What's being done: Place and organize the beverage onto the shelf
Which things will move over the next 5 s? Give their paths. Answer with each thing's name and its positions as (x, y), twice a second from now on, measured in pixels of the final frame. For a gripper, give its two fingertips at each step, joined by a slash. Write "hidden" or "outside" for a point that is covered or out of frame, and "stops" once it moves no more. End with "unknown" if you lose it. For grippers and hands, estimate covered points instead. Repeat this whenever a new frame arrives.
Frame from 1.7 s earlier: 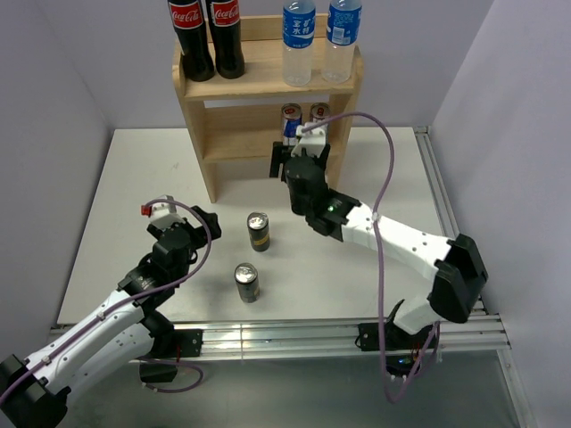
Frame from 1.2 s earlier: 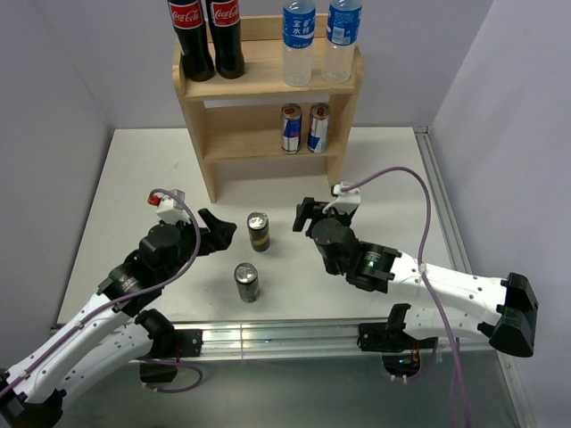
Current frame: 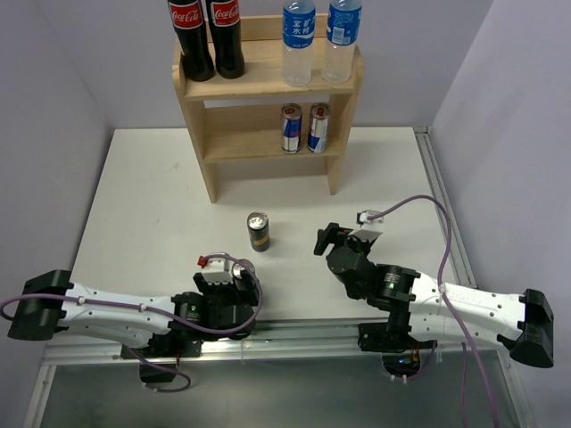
black and yellow can: (247, 283) hidden hidden hidden hidden hidden hidden hidden hidden hidden (219, 129)
left gripper: (202, 276)/(250, 274) (217, 276)/(255, 273) (208, 237)/(245, 232) (193, 187)/(231, 181) (194, 145)/(232, 143) (196, 127)/(233, 126) (203, 120)/(239, 119) (198, 115)/(235, 112) (193, 115)/(230, 110) (190, 119)/(230, 111) (188, 126)/(231, 116)

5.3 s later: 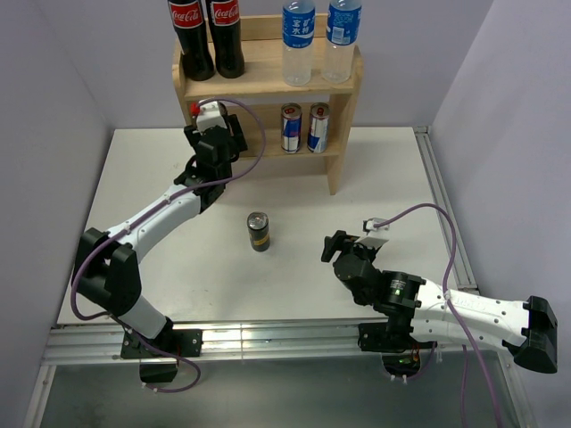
black and yellow can: (259, 232) (259, 232) (259, 232) (259, 232) (259, 232) hidden hidden hidden hidden hidden (251, 127)
left gripper: (188, 128)/(235, 117) (181, 141)/(230, 131) (191, 189)/(241, 184) (217, 225)/(264, 227) (236, 226)/(275, 230) (238, 195)/(270, 193) (232, 137)/(267, 134) (229, 117)/(263, 115) (227, 117)/(267, 114) (221, 119)/(269, 114) (217, 131)/(269, 126)

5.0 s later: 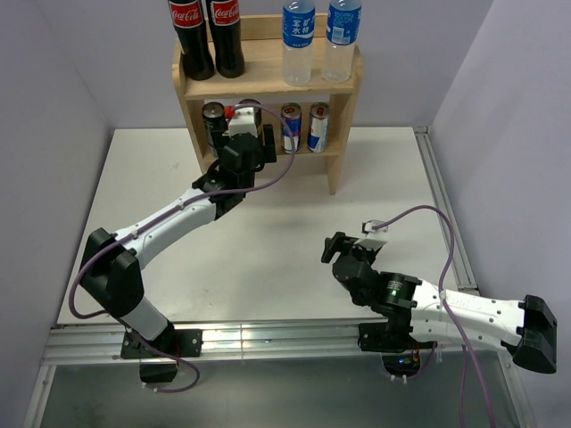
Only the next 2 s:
left gripper: (217, 131)/(269, 126) (208, 150)/(256, 146) (192, 179)/(225, 180) (191, 181)/(220, 184) (191, 181)/(220, 184)
right gripper: (325, 245)/(339, 233) (331, 232)/(351, 223) (350, 192)/(386, 189) (368, 177)/(408, 175) (369, 178)/(410, 177)

